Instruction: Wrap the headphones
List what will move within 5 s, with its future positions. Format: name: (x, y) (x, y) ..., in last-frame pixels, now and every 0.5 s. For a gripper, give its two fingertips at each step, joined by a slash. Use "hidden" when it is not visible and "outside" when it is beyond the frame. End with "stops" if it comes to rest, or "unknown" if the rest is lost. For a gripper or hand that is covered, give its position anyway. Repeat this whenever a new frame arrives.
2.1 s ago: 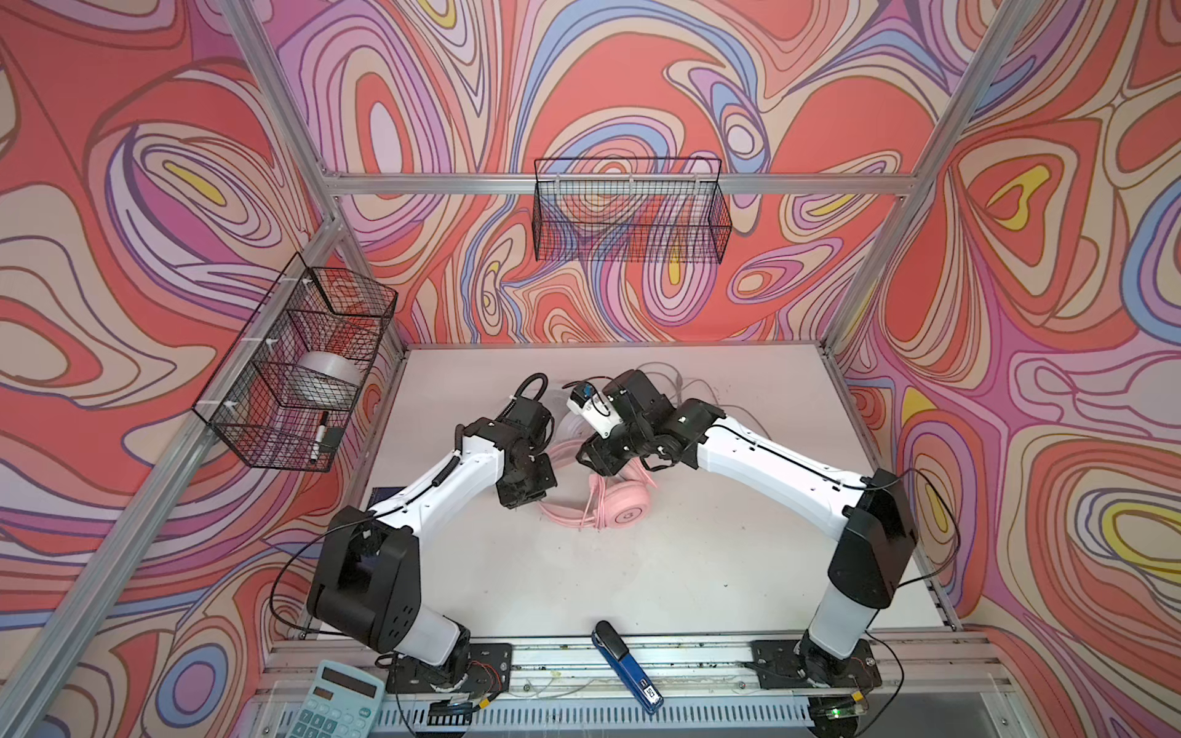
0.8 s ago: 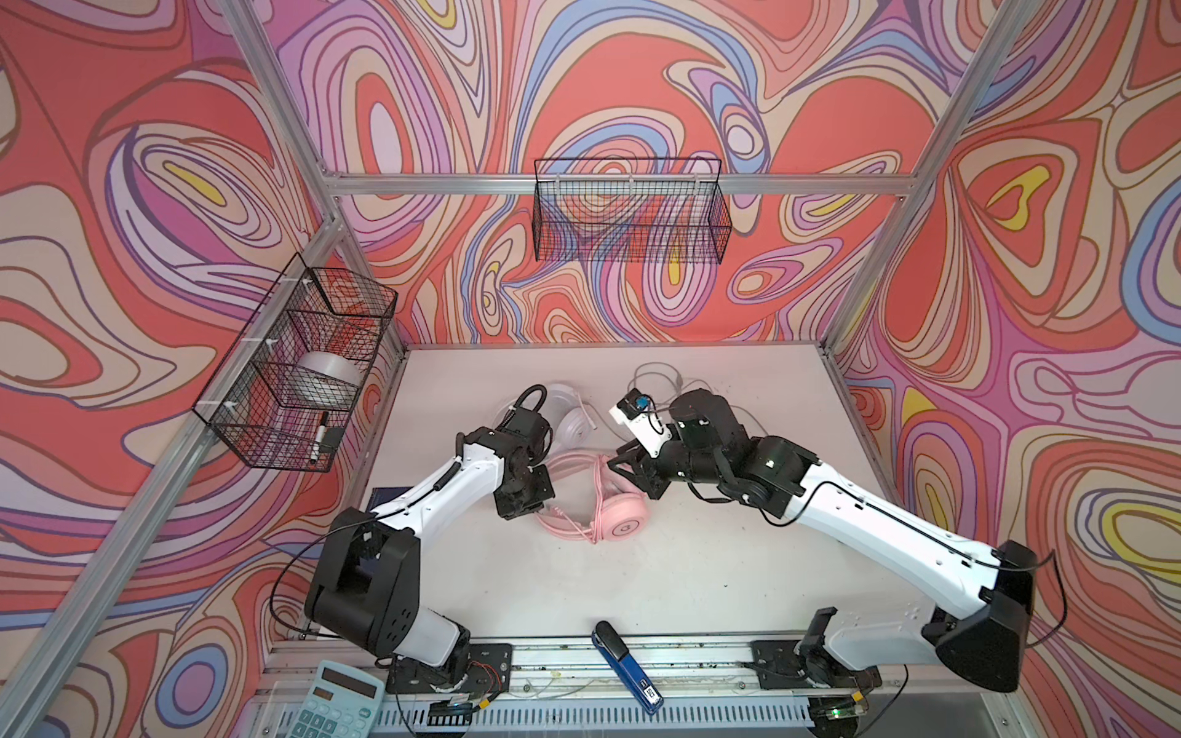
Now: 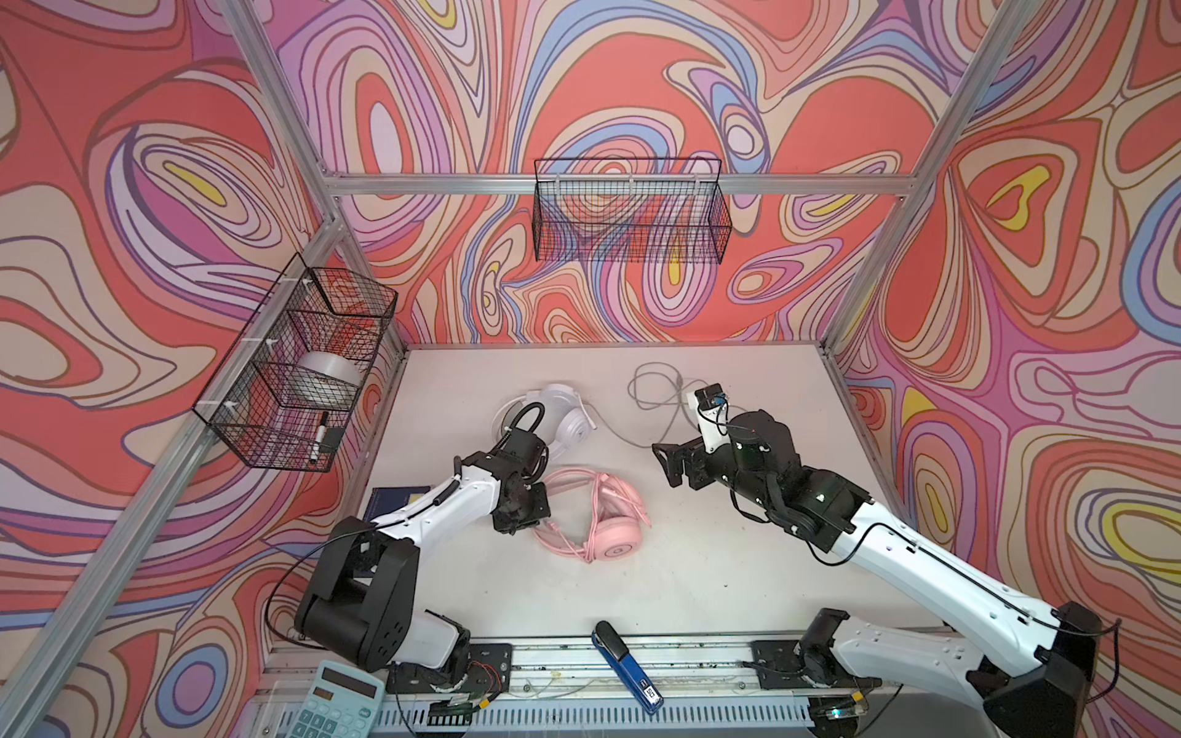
robot's left gripper: (534, 521)/(536, 520) (532, 524)/(538, 523) (529, 527)/(536, 526) (523, 528)/(546, 524) (519, 529)/(554, 521) (515, 527)/(557, 519) (509, 525)/(553, 520) (496, 497)/(543, 491) (481, 469)/(523, 449) (489, 454)/(522, 435) (498, 451)/(522, 439)
robot's right gripper: (654, 446)/(699, 427) (677, 442)/(725, 434) (674, 451)/(722, 442) (673, 451)/(720, 441) (669, 453)/(716, 443) (663, 454)/(708, 443) (652, 468)/(695, 453) (652, 469)/(694, 453) (640, 448)/(682, 432) (631, 450)/(672, 432) (629, 446)/(670, 428)

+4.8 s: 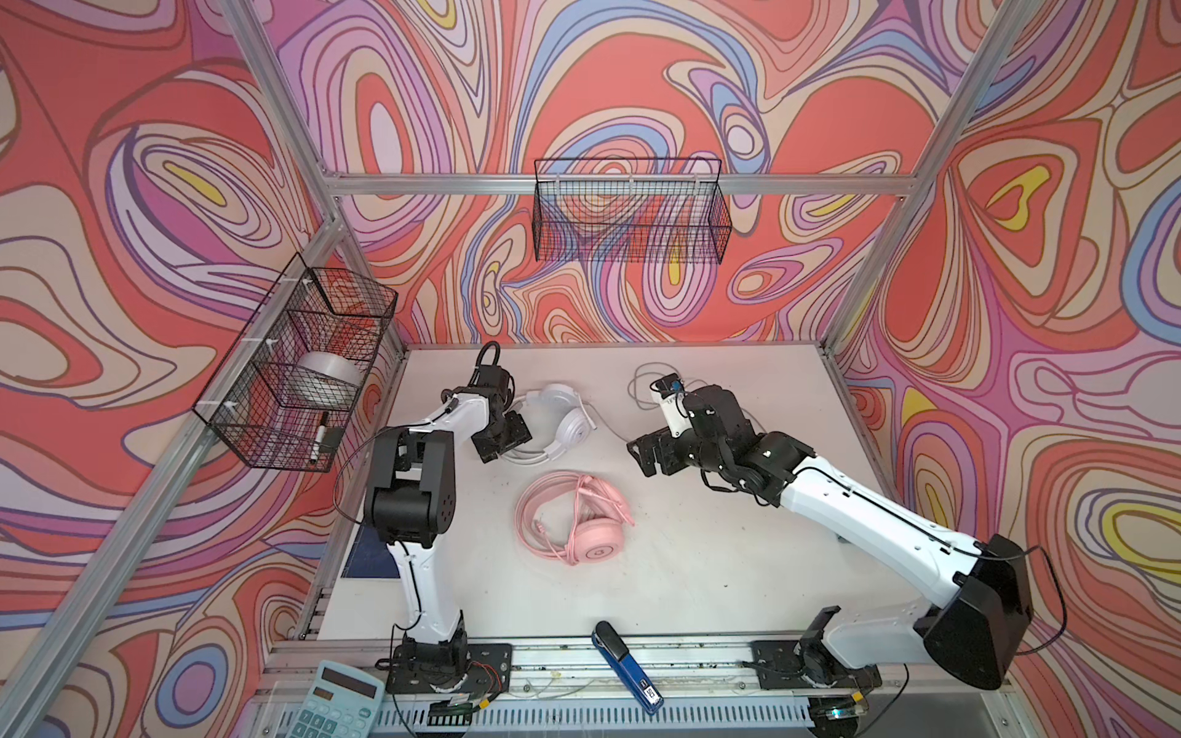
white headphones with grey cable: (548, 423) (548, 423) (550, 419) (558, 401) (561, 384) (561, 385) (562, 389) stops
robot's left gripper: (497, 455)/(524, 441) (497, 451)/(518, 442) (501, 444)/(503, 443) (510, 423)/(512, 422) (507, 394)/(509, 393) (506, 398)/(508, 397) (508, 402)/(510, 402) (510, 405)/(512, 404) stops
robot's right gripper: (629, 446)/(670, 428) (630, 447)/(671, 429) (635, 450)/(677, 431) (664, 448)/(706, 432) (692, 421)/(730, 413) (659, 411)/(678, 410) (663, 431)/(671, 432) (689, 472)/(695, 473) (694, 465)/(717, 461) (687, 482)/(700, 460) (678, 475)/(687, 450)

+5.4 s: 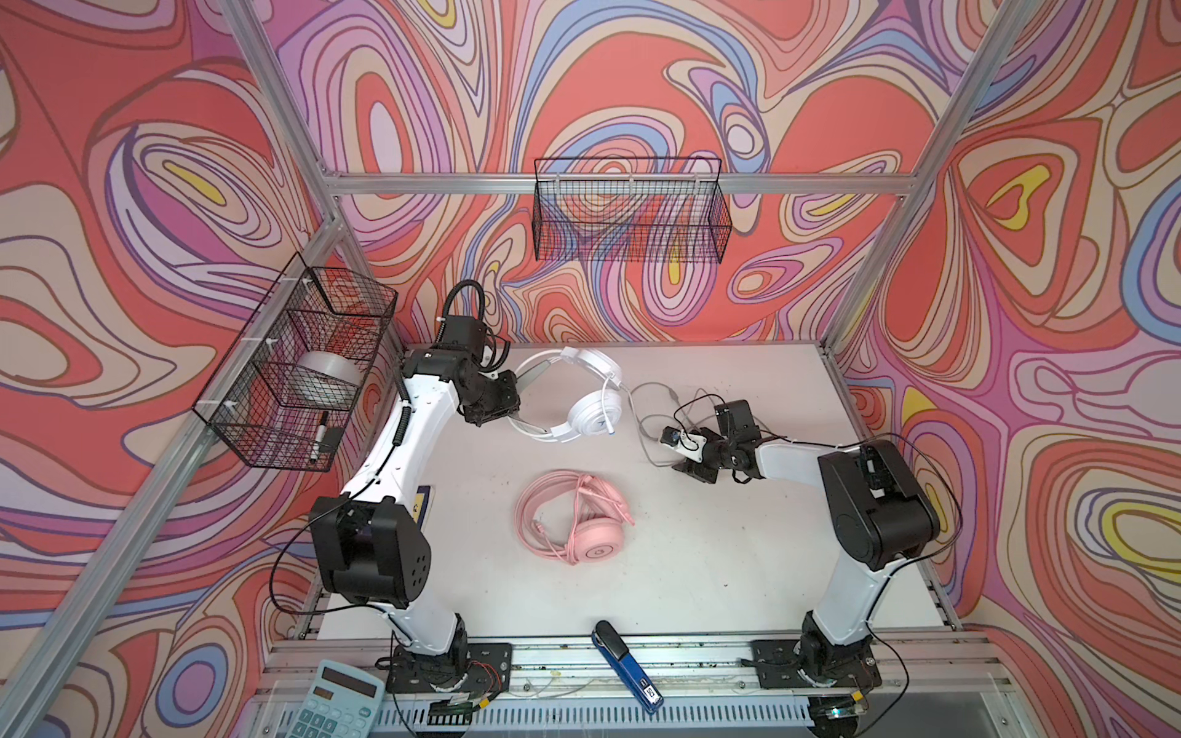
white headphones with grey cable: (568, 395) (568, 395) (567, 395) (566, 399) (571, 408) (580, 422) (586, 432) (588, 434) (593, 432) (595, 428) (596, 418)
robot's left gripper: (516, 409)/(518, 408) (516, 409)/(518, 408) (513, 410)/(515, 409) (511, 415)/(513, 414) (513, 419)/(516, 419) (525, 426)/(527, 426) (528, 429)/(531, 429) (533, 429)/(536, 429) stops
robot's right gripper: (674, 469)/(679, 448) (675, 465)/(675, 464) (670, 476)/(670, 474) (674, 494)/(674, 492) (657, 462)/(658, 460) (645, 396)/(646, 395) (632, 379)/(633, 377) (639, 381)/(640, 380) (638, 411)/(641, 410) (645, 420)/(657, 417) (649, 446)/(661, 445)

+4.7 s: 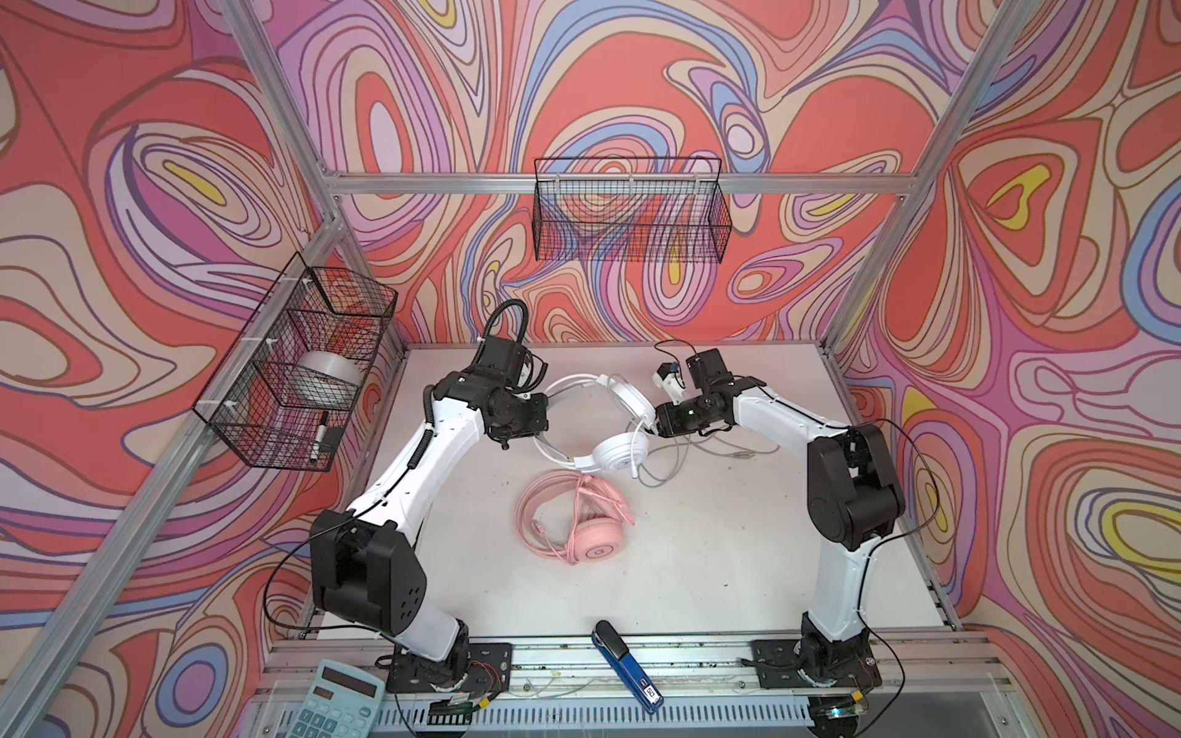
white headphones with grey cable: (596, 424) (596, 413) (595, 403) (590, 398) (586, 395) (577, 393) (568, 390) (567, 389) (569, 391) (578, 401) (589, 411)
robot's left gripper: (541, 425)/(544, 425) (538, 418)/(540, 418) (539, 415)/(541, 415) (535, 414)/(537, 413) (532, 416)/(534, 415) (523, 418)/(525, 417) (513, 418)/(515, 416) (514, 418)/(516, 416) (515, 418)/(517, 417) (520, 416)/(523, 415) (533, 412)/(535, 412)
robot's right gripper: (646, 429)/(658, 427) (650, 453)/(663, 452) (645, 445)/(656, 445) (645, 458)/(656, 459) (645, 466)/(649, 466) (647, 476)/(648, 475) (646, 488)/(647, 487) (643, 491)/(644, 490) (626, 499)/(627, 497) (619, 498)/(619, 496) (622, 481)/(622, 479)

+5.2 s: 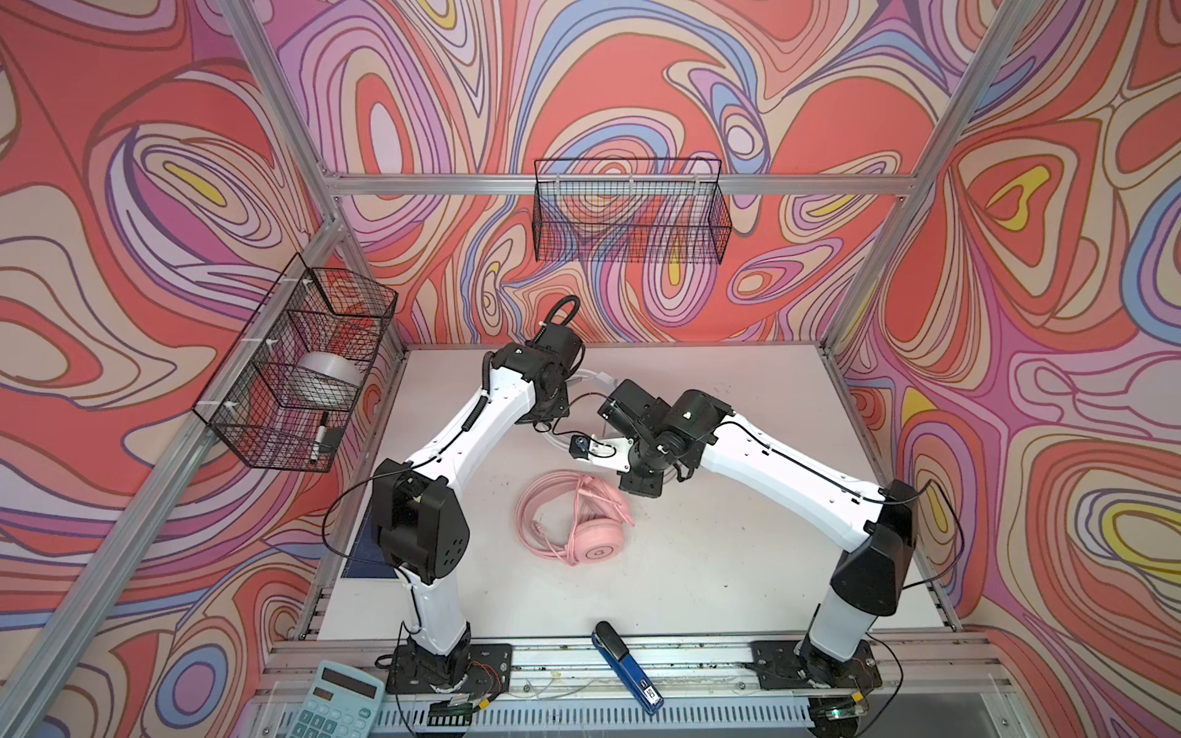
white headphones with grey cable: (594, 415) (600, 421) (610, 434) (618, 439) (619, 439) (622, 440) (629, 431) (640, 413) (643, 391) (636, 379) (620, 370)
robot's left gripper: (536, 412)/(539, 412) (540, 415)/(543, 415) (556, 423)/(558, 423) (561, 425)/(563, 425) (566, 427)/(568, 427) (567, 428)/(570, 428) (574, 425)/(577, 425) (585, 409)/(587, 409) (590, 387)/(593, 387) (580, 378)/(582, 378) (560, 372)/(562, 372)
robot's right gripper: (627, 476)/(627, 474) (641, 461)/(641, 459) (644, 439)/(645, 434) (658, 412)/(659, 402) (657, 405)/(660, 395) (665, 409)/(671, 400) (675, 421)/(682, 415) (670, 434)/(676, 431) (665, 434)/(671, 431) (678, 451)/(686, 450) (731, 454)/(740, 454)

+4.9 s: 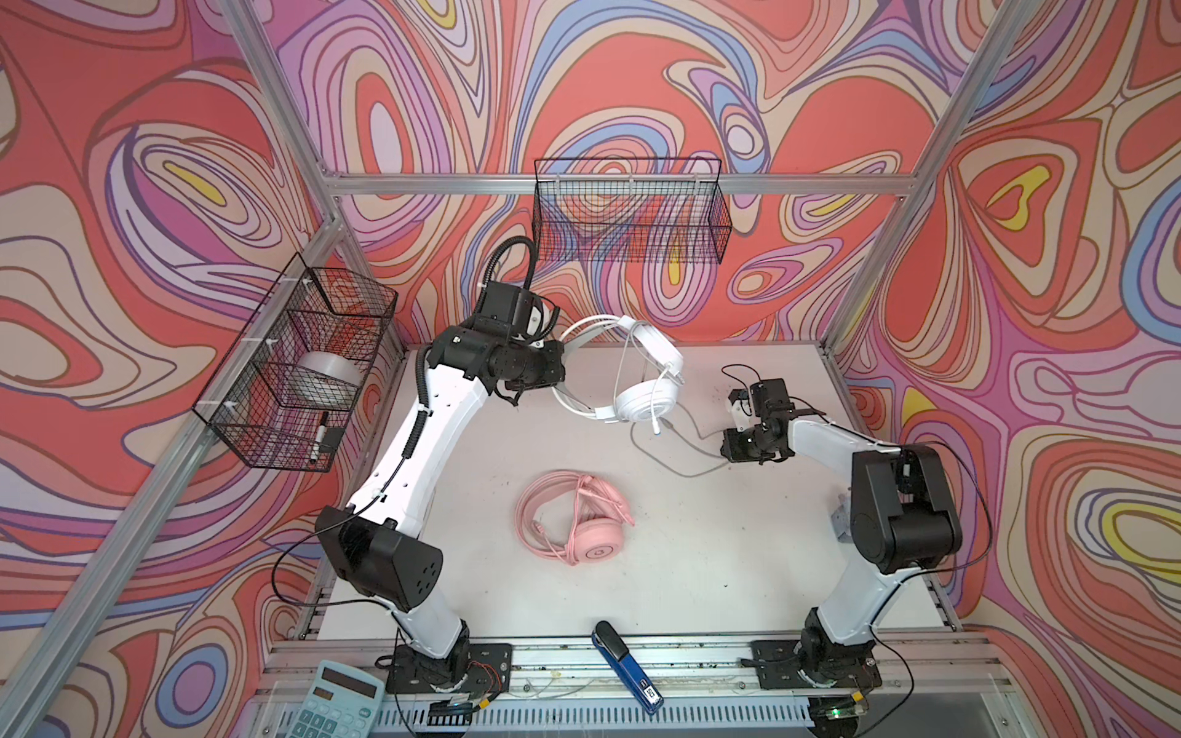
robot's right gripper: (721, 452)/(729, 452) (734, 442)/(745, 441) (717, 421)/(734, 417) (705, 411)/(723, 407) (713, 437)/(731, 429) (717, 439)/(737, 431) (721, 435)/(741, 427) (722, 431)/(724, 430) (713, 438)/(714, 437) (697, 451)/(698, 449) (680, 416)/(680, 414)

